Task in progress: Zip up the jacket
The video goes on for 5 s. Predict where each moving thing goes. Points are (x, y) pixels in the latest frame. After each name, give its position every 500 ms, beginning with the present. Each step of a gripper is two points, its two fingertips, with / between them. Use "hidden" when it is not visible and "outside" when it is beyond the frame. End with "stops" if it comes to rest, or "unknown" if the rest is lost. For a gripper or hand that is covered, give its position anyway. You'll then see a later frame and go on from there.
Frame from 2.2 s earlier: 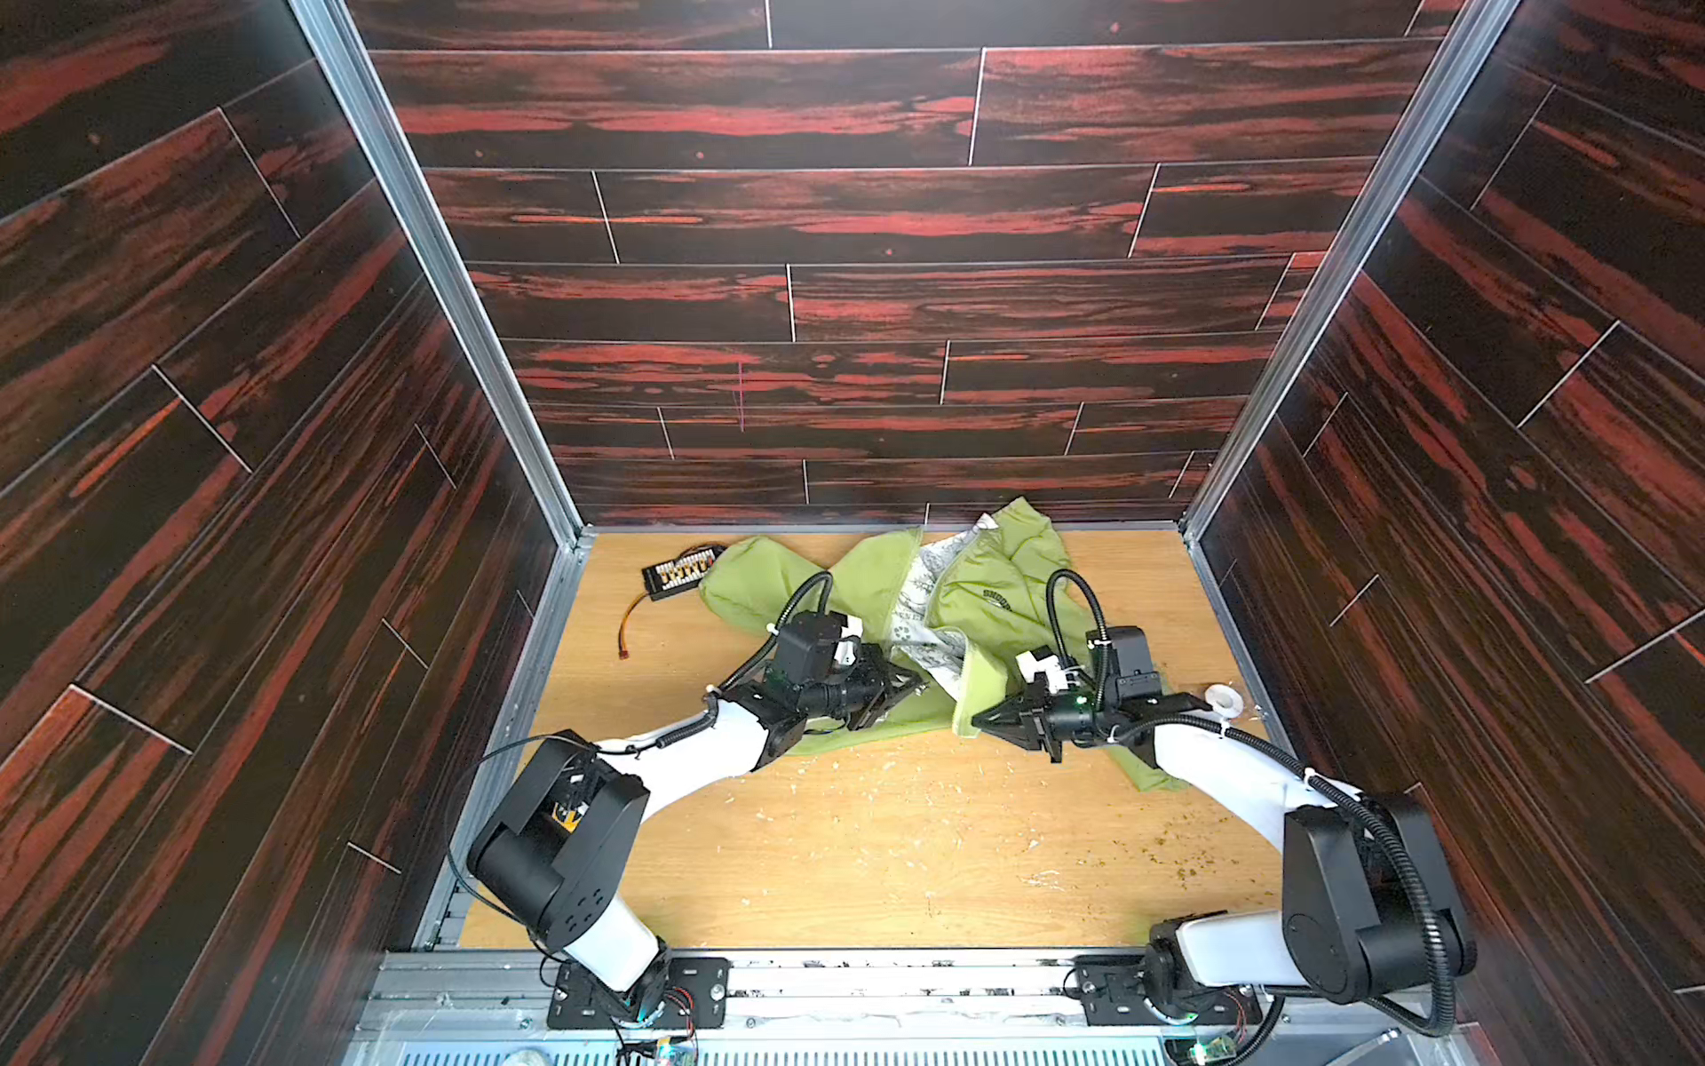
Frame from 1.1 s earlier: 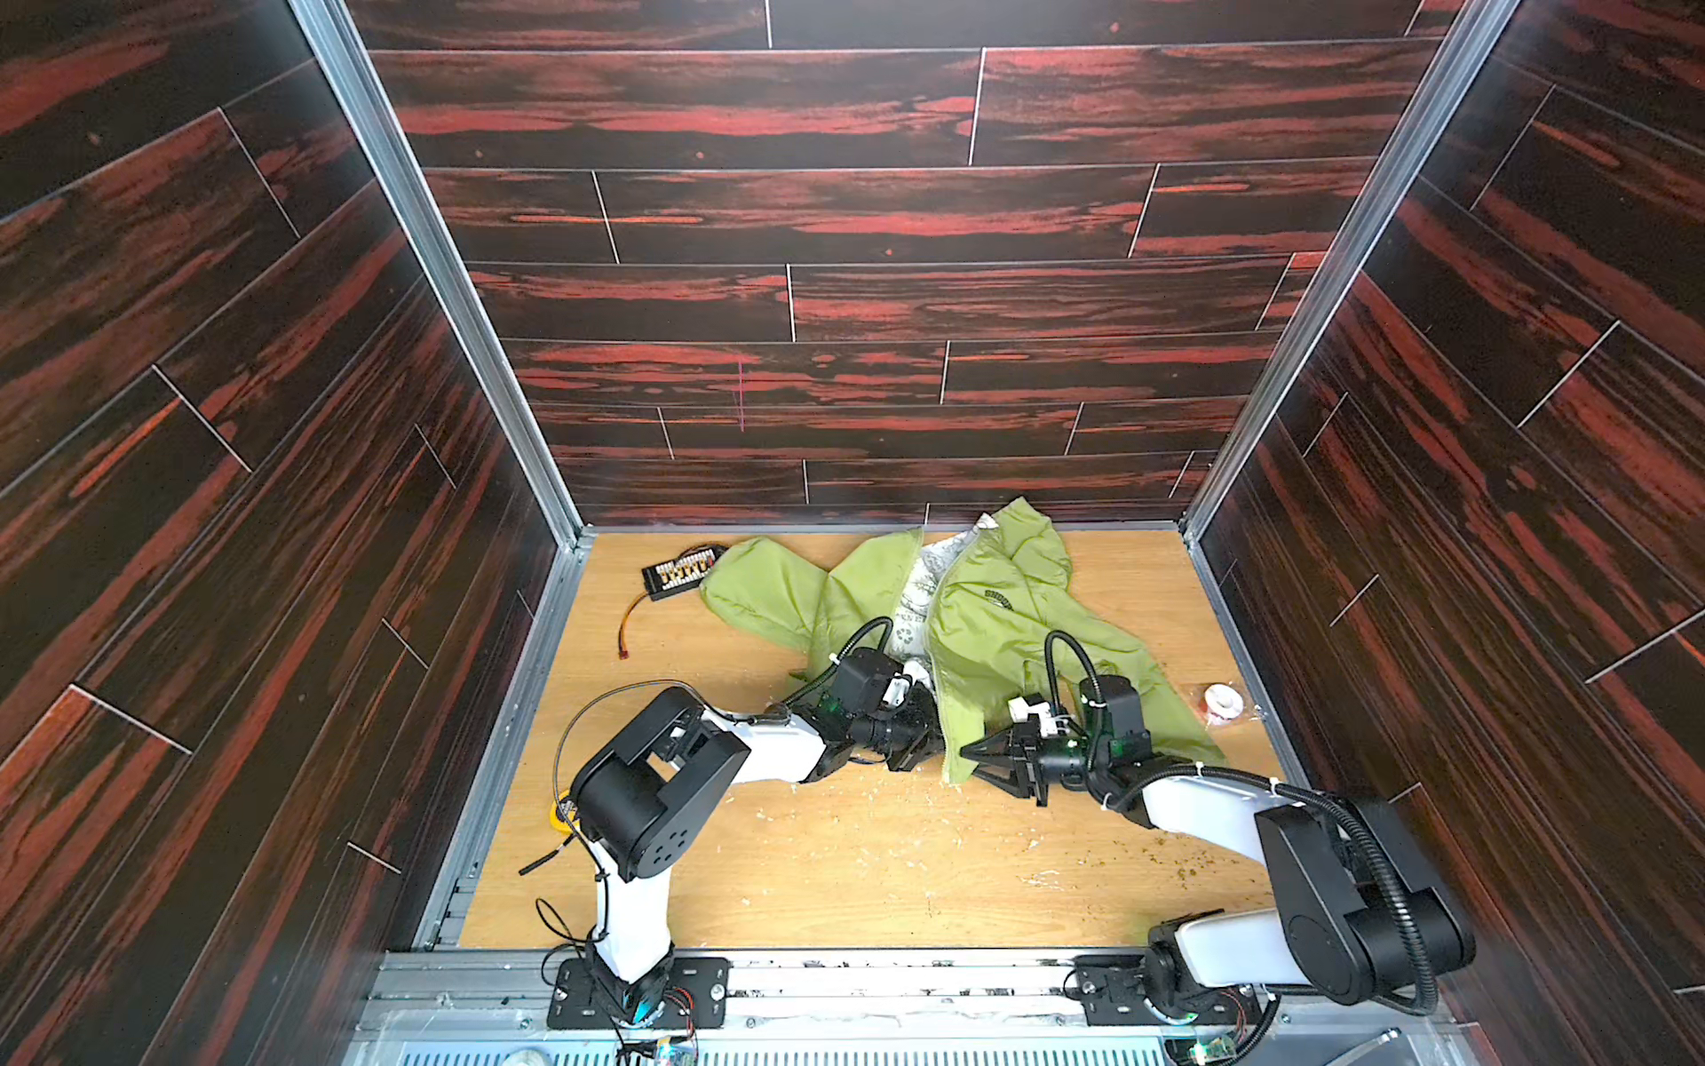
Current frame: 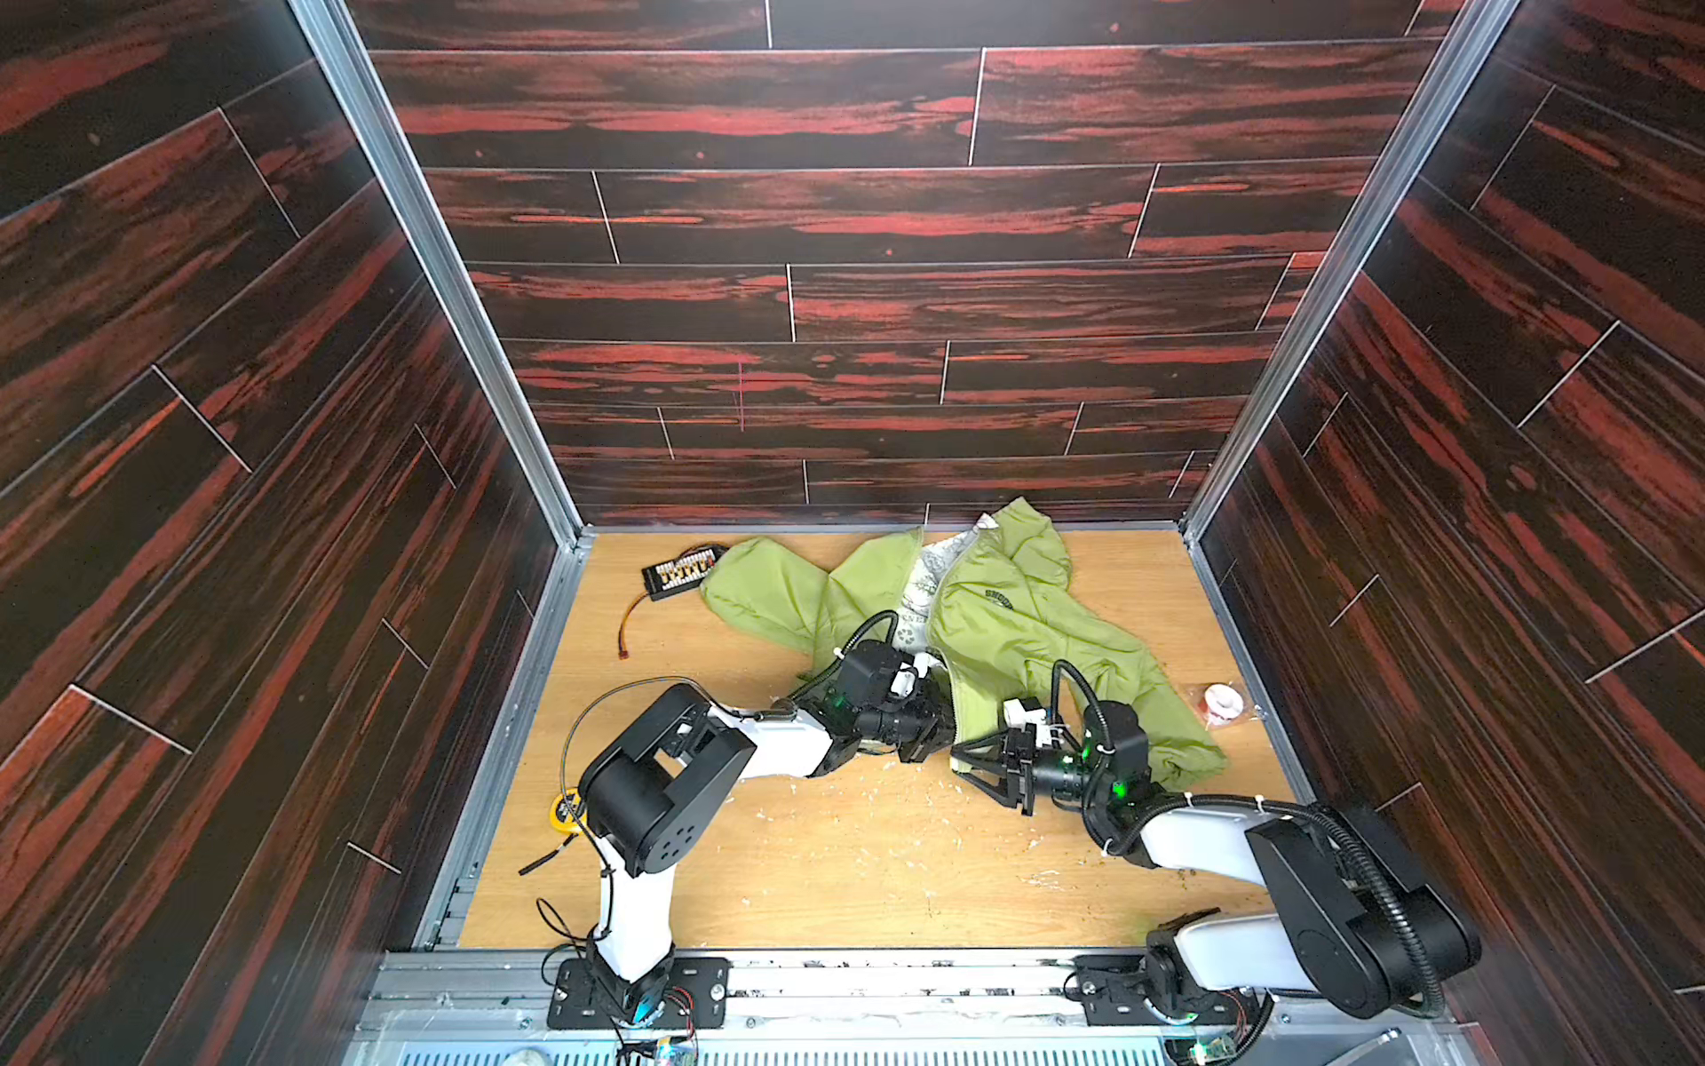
robot's left gripper: (978, 728)/(979, 727) (979, 726)/(980, 725) (980, 724)/(981, 723) (967, 728)/(968, 727) (916, 688)/(917, 687) (908, 630)/(909, 629) (873, 576)/(875, 575) (886, 547)/(887, 546) (912, 535)/(912, 534) stops
robot's right gripper: (951, 753)/(953, 769) (956, 745)/(958, 759) (957, 751)/(958, 757) (956, 744)/(956, 744) (951, 689)/(951, 690) (959, 615)/(960, 616) (987, 579)/(988, 579) (996, 555)/(997, 556) (950, 527)/(950, 528) (937, 523)/(937, 523) (940, 516)/(940, 516)

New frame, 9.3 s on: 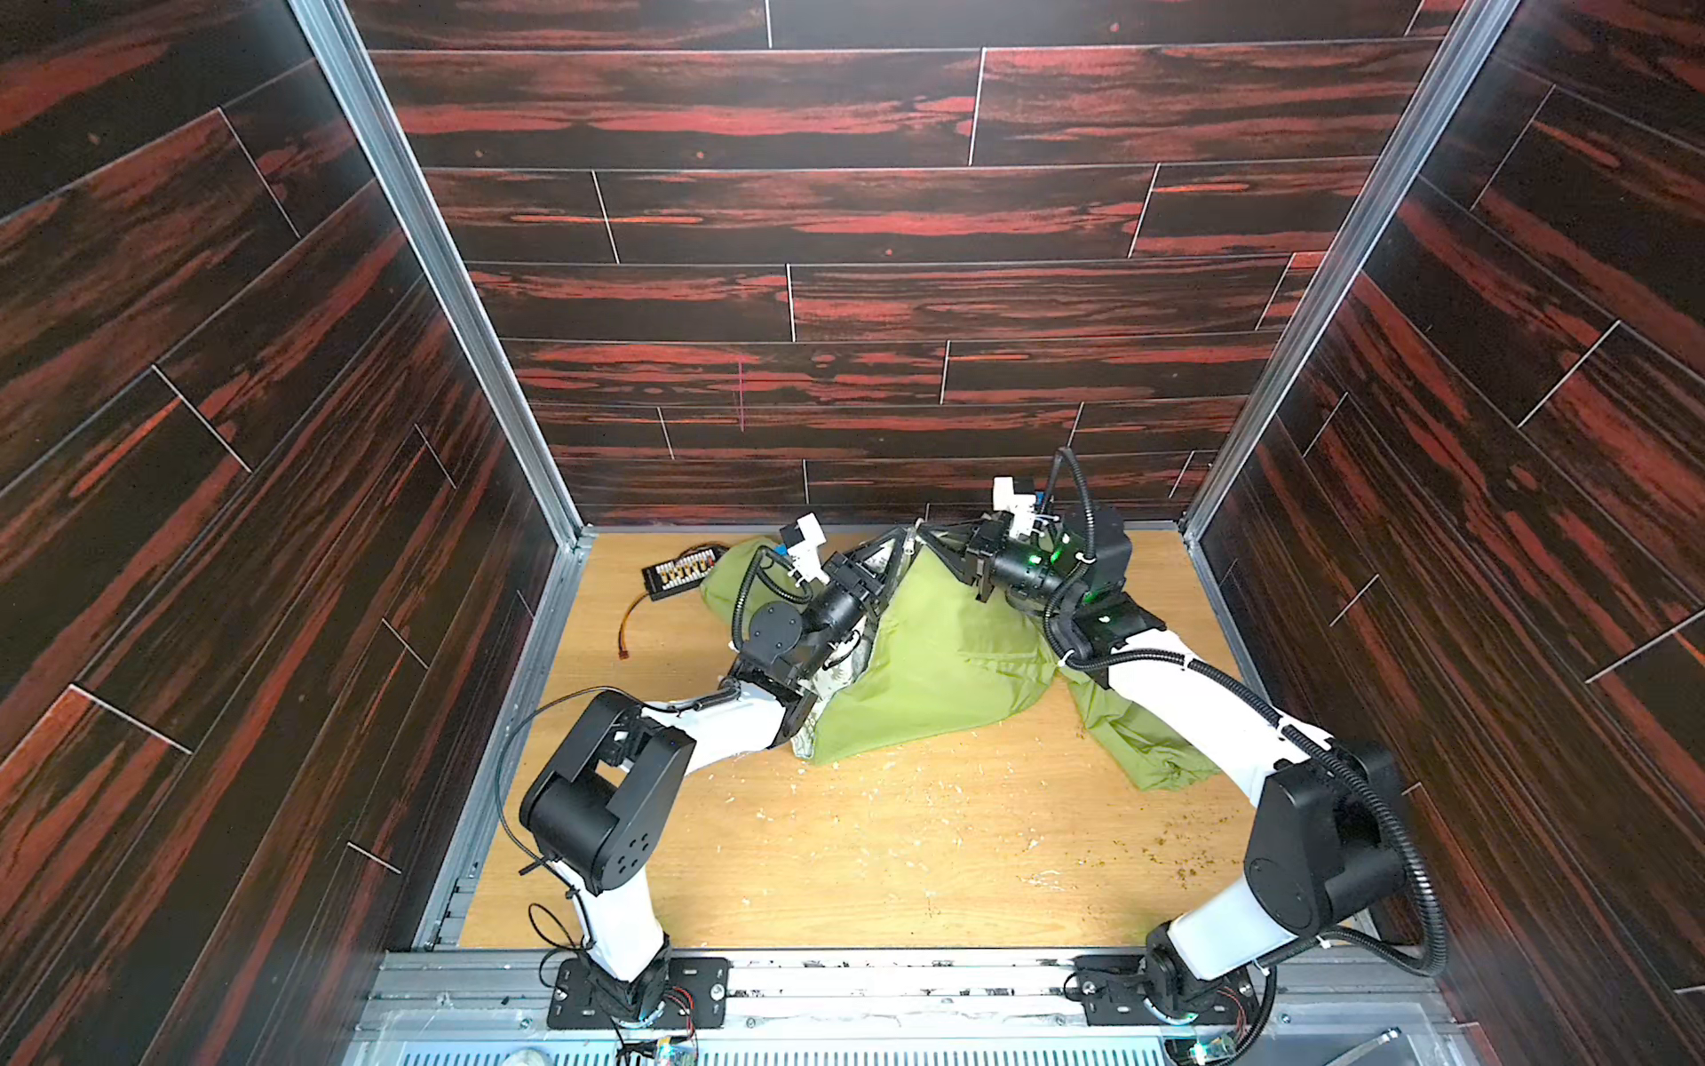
robot's left gripper: (905, 533)/(905, 532) (907, 532)/(907, 531) (913, 533)/(913, 532) (911, 550)/(910, 549) (913, 551)/(912, 550) (918, 532)/(917, 530) (919, 531)/(918, 530) (927, 511)/(926, 510) (928, 497)/(927, 496) (911, 530)/(910, 529) (911, 530)/(910, 529)

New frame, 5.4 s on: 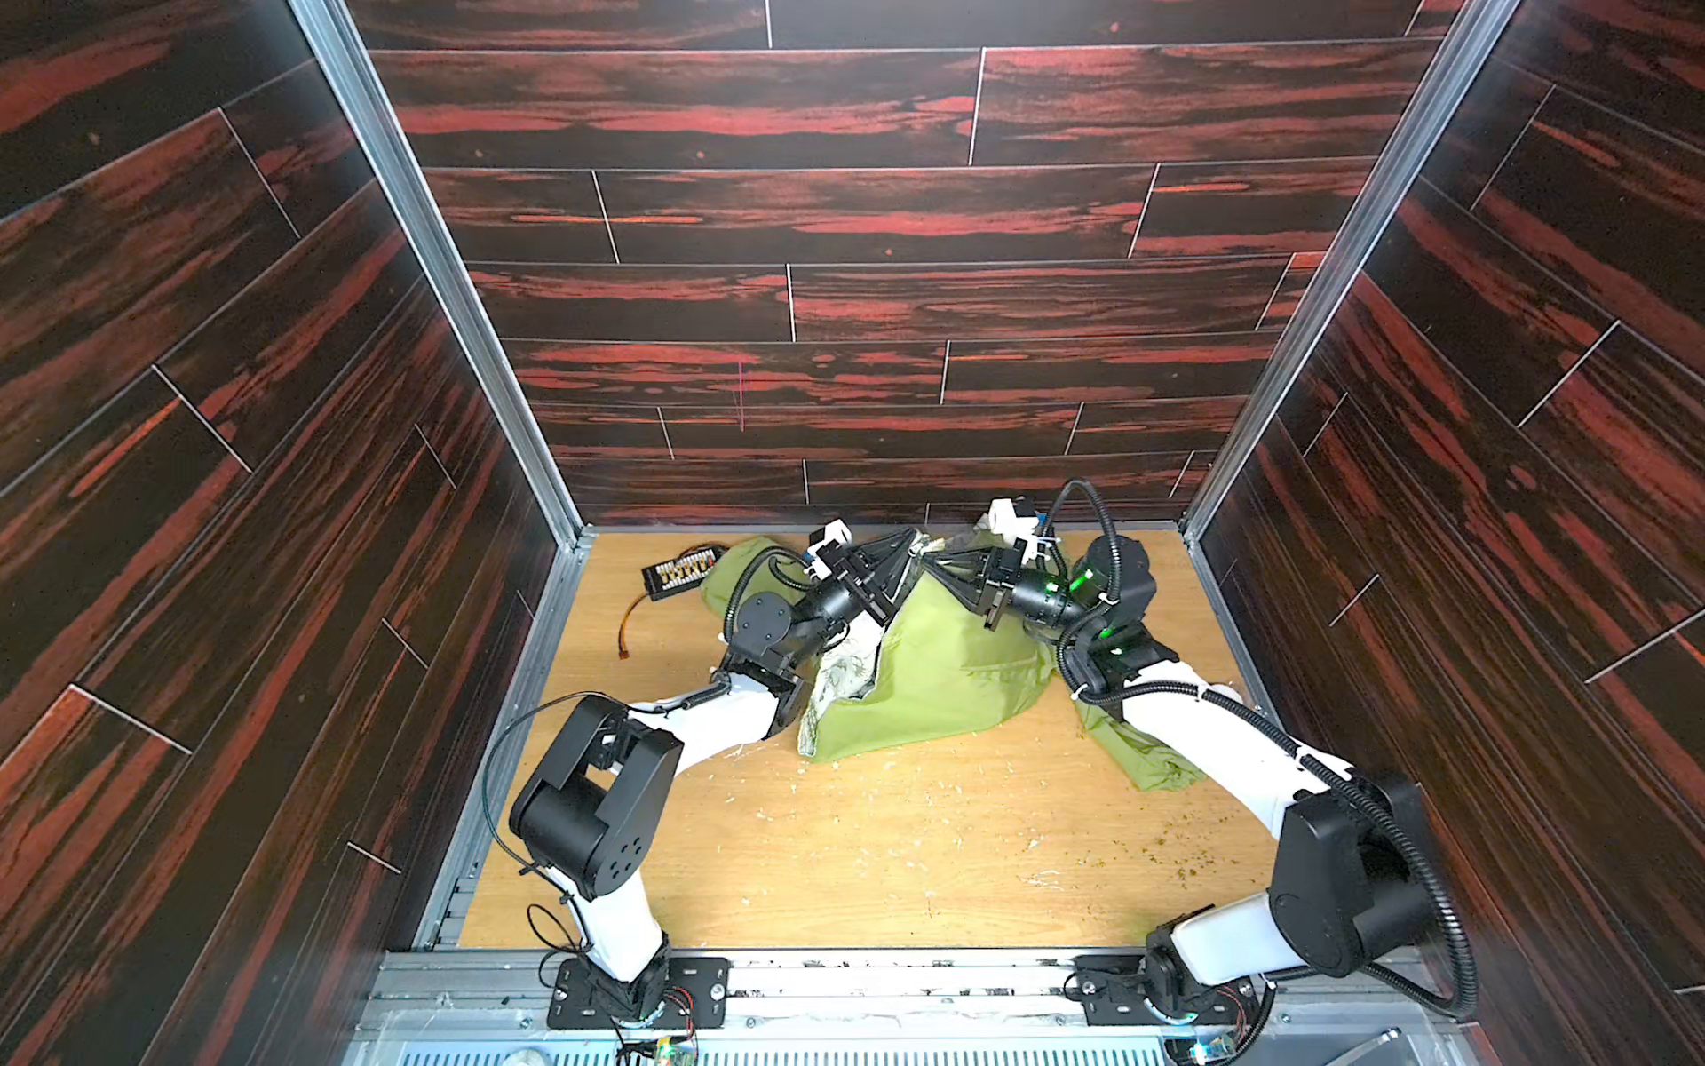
robot's left gripper: (913, 531)/(912, 530) (918, 537)/(917, 535) (917, 538)/(917, 536) (916, 543)/(916, 542) (917, 552)/(916, 551) (913, 585)/(913, 583) (911, 600)/(911, 599) (898, 634)/(897, 632) stops
robot's right gripper: (921, 561)/(921, 562) (924, 567)/(924, 568) (912, 569)/(912, 570) (910, 575)/(910, 575) (910, 584)/(910, 585) (907, 614)/(907, 615) (898, 694)/(905, 709) (933, 614)/(945, 619) (904, 649)/(923, 642) stops

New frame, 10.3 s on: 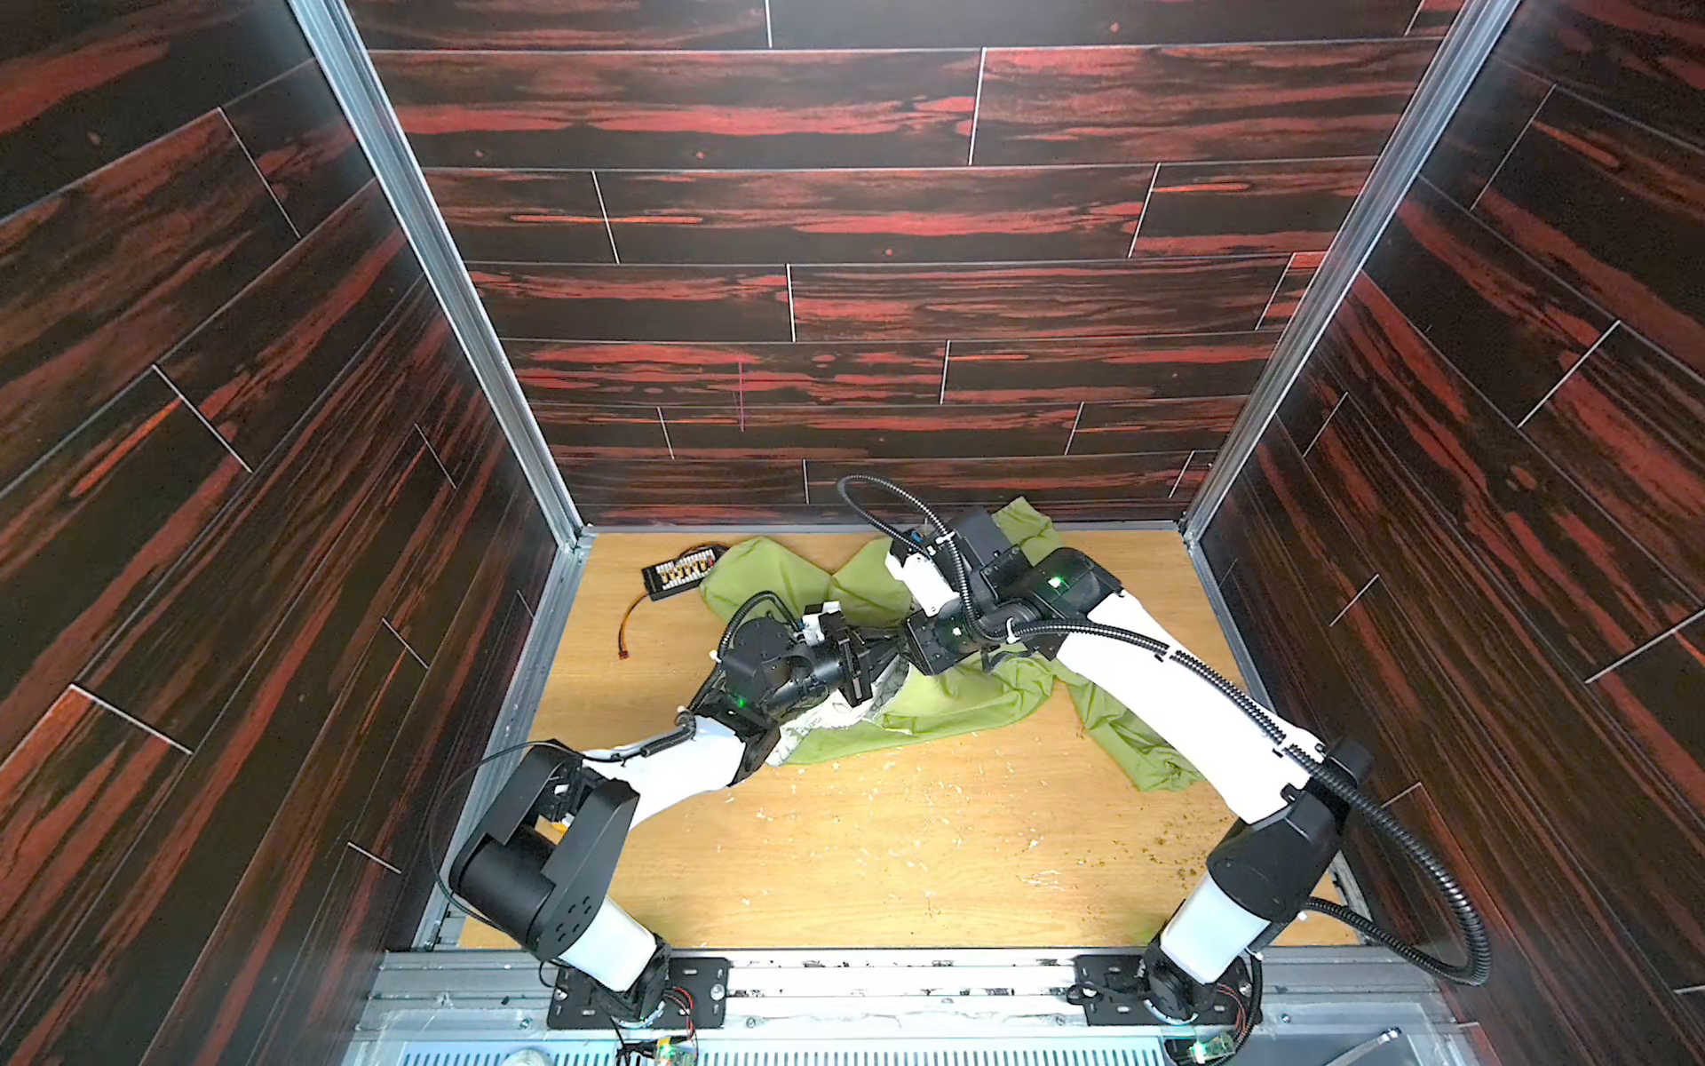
robot's left gripper: (912, 634)/(912, 633) (913, 635)/(912, 633) (910, 637)/(910, 635) (910, 635)/(910, 633) (912, 637)/(911, 636) (913, 643)/(913, 641) (909, 645)/(909, 643) (905, 662)/(905, 639) (913, 696)/(924, 677) (898, 706)/(914, 692) (897, 689)/(915, 677)

